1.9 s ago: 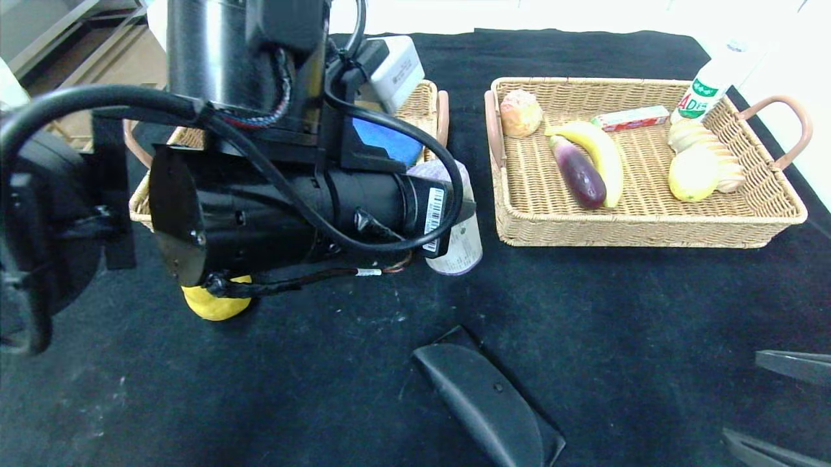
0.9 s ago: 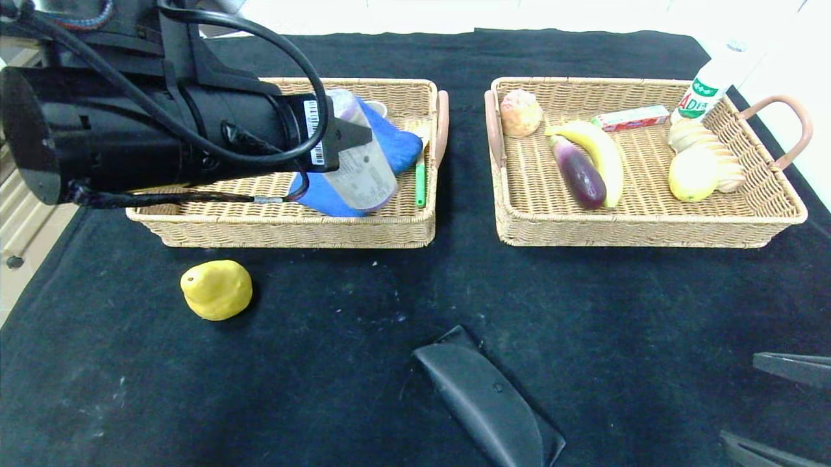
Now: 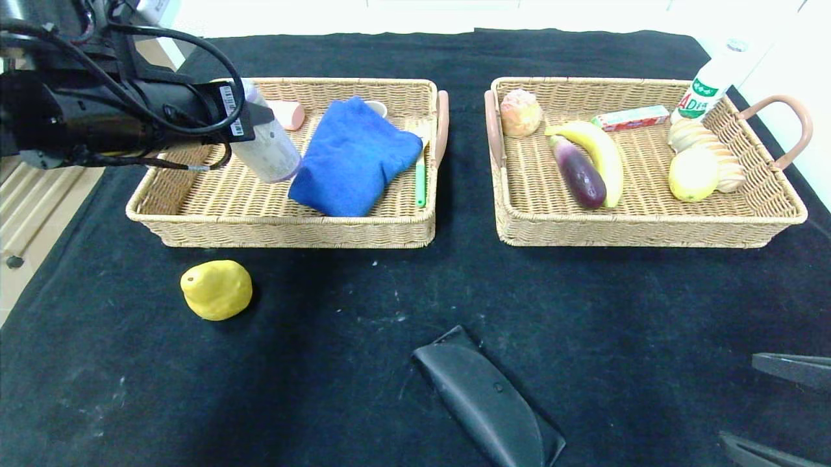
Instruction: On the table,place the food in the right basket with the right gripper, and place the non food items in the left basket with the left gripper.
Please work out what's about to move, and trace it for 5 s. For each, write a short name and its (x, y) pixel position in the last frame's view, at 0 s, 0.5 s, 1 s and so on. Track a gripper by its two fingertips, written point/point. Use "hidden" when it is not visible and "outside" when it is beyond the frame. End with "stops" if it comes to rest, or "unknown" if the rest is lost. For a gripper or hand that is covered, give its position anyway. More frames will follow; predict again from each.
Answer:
white and purple roll: (261, 131) (265, 135) (267, 137) (264, 148) stops
left gripper: (275, 114)/(260, 100) (281, 120)/(264, 105) (286, 125)/(267, 108) (295, 128)/(270, 102) (295, 138)/(269, 113) (284, 159)/(258, 136) (267, 204)/(243, 184) (255, 257)/(232, 235) (254, 287)/(233, 261) stops

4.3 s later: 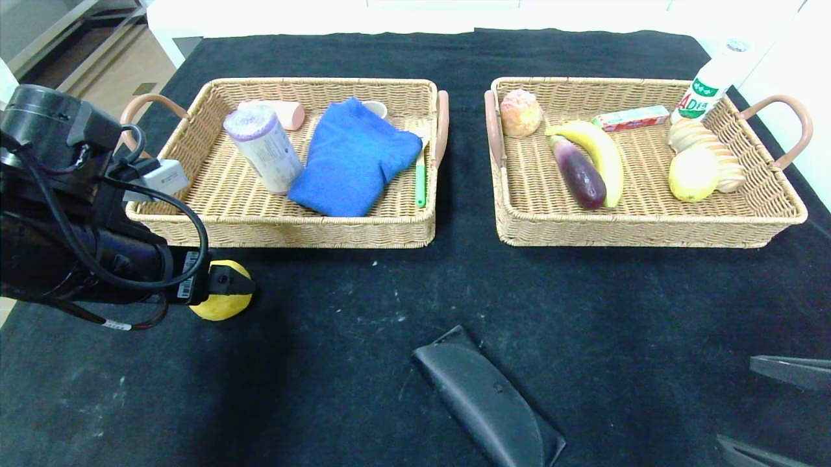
yellow pear: (217, 289) (218, 289) (220, 289) (221, 289) (237, 278) (303, 244) (406, 235) (474, 247) (502, 270) (511, 285) (515, 296)
left gripper: (256, 287)/(234, 258) (256, 288)/(234, 259) (256, 289)/(234, 259) (256, 291)/(235, 261) (270, 282)/(252, 256) (335, 250)/(315, 225) (438, 241)/(421, 217) (500, 255)/(487, 229) (523, 281)/(512, 252) (531, 297)/(521, 266) (543, 305)/(522, 252)
right gripper: (717, 436)/(749, 361) (716, 436)/(749, 361) (715, 437)/(748, 362) (715, 437)/(748, 362) (719, 433)/(752, 357) (729, 418)/(766, 344) (744, 406)/(783, 332) (757, 394)/(797, 322) stops

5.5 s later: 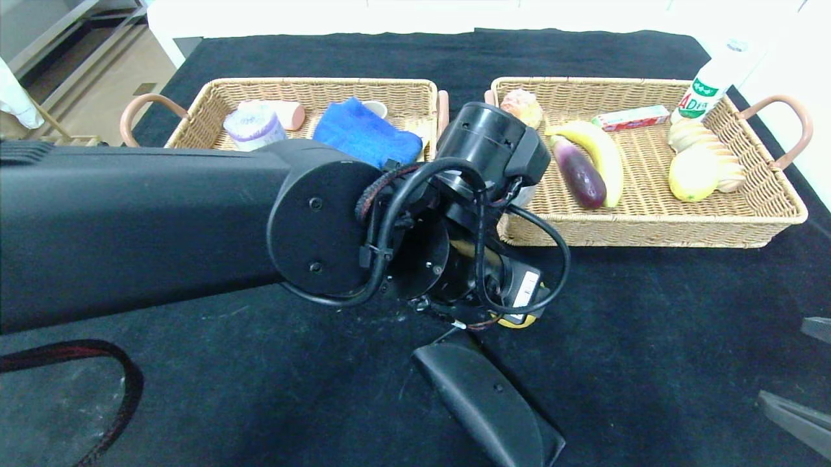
left gripper: (548, 296)/(526, 246) (528, 281)/(506, 237) (503, 282)/(479, 242) (497, 317)/(440, 308) (510, 346)/(418, 369) (518, 355)/(420, 383) (525, 363)/(425, 393) (527, 369)/(432, 397) (521, 376)/(445, 399) (513, 383)/(458, 400) (503, 386)/(464, 400)
right gripper: (758, 393)/(801, 322) (756, 395)/(798, 324) (749, 400)/(791, 329) (739, 403)/(781, 335) (734, 405)/(775, 337) (730, 408)/(771, 341) (728, 413)/(768, 344) (726, 418)/(766, 347) (724, 421)/(765, 349) stops

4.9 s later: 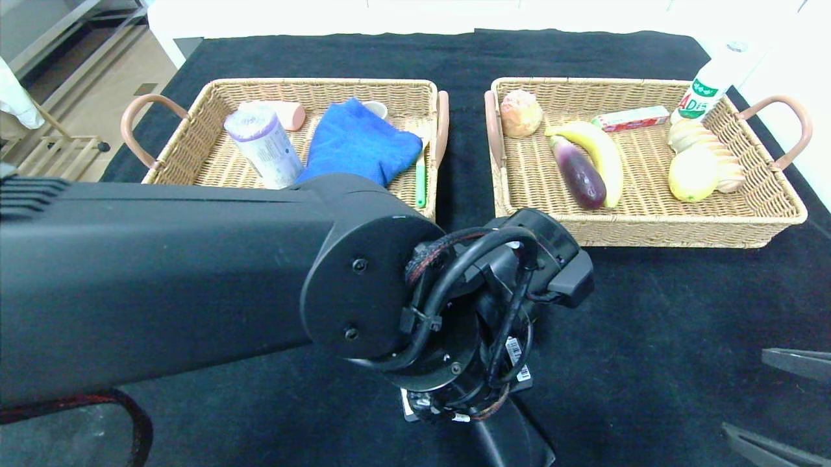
black glasses case: (495, 410) (485, 414) (458, 395) (427, 358) (392, 261) (372, 196) (361, 165) (364, 147) stops
left gripper: (505, 387)/(466, 401) (497, 384)/(458, 396) (472, 357)/(434, 366) (443, 313)/(406, 321) (402, 218)/(368, 227) (375, 156)/(344, 163) (366, 131)/(337, 137) (371, 119)/(341, 127) (376, 121)/(344, 131) (386, 125)/(348, 133) (391, 121)/(348, 110)

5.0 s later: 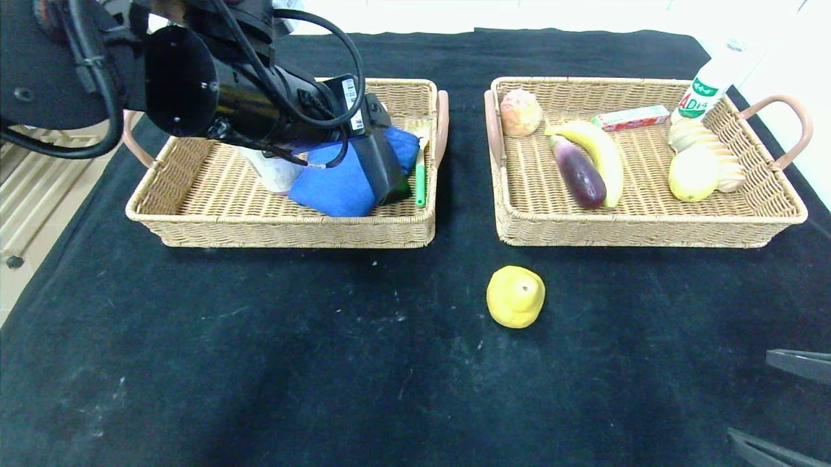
left gripper: (391, 121)/(348, 110) (397, 215)/(359, 188) (378, 332)/(318, 286) (362, 379)/(302, 318) (345, 382)/(285, 320) (329, 369)/(266, 308) (317, 362)/(253, 300) (311, 356)/(247, 295) stops
right gripper: (727, 429)/(766, 354) (734, 416)/(777, 346) (726, 381)/(774, 323) (685, 331)/(753, 291) (610, 286)/(686, 263) (528, 277)/(584, 251) (481, 292)/(518, 251) (472, 297)/(504, 253) (468, 295)/(499, 254) (477, 301)/(499, 260) (489, 309)/(501, 269)

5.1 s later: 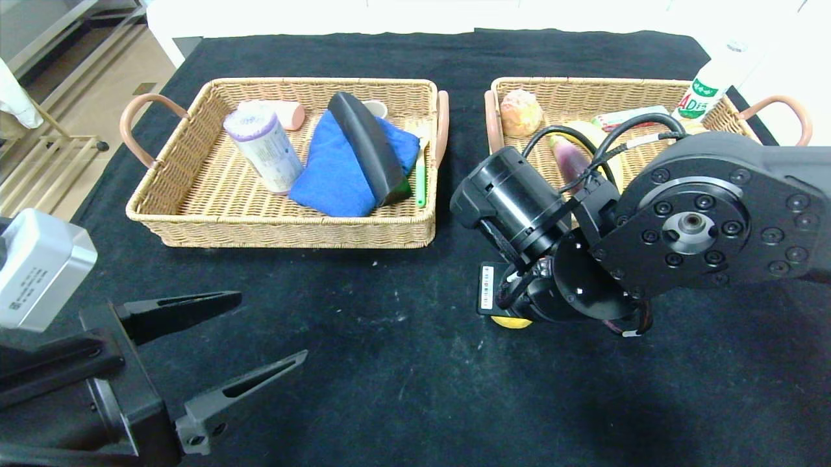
yellow pear: (515, 297) (520, 291) (553, 263) (606, 220) (636, 186) (665, 153) (659, 159) (651, 169) stops
left gripper: (308, 352)/(243, 296) (309, 354)/(244, 298) (311, 358)/(246, 301) (313, 360)/(249, 304) (315, 361)/(250, 305) (317, 363)/(252, 306) (317, 363)/(252, 306) (317, 363)/(253, 306) (318, 361)/(254, 305) (319, 358)/(254, 304) (296, 339)/(227, 293)
right gripper: (491, 310)/(501, 270) (490, 300)/(505, 267) (515, 264)/(538, 240) (569, 223)/(592, 198) (602, 190)/(622, 167) (634, 158)/(652, 136) (630, 156)/(650, 138) (626, 159)/(646, 142) (627, 163)/(648, 142) (628, 167)/(652, 141) (695, 196)/(721, 178)

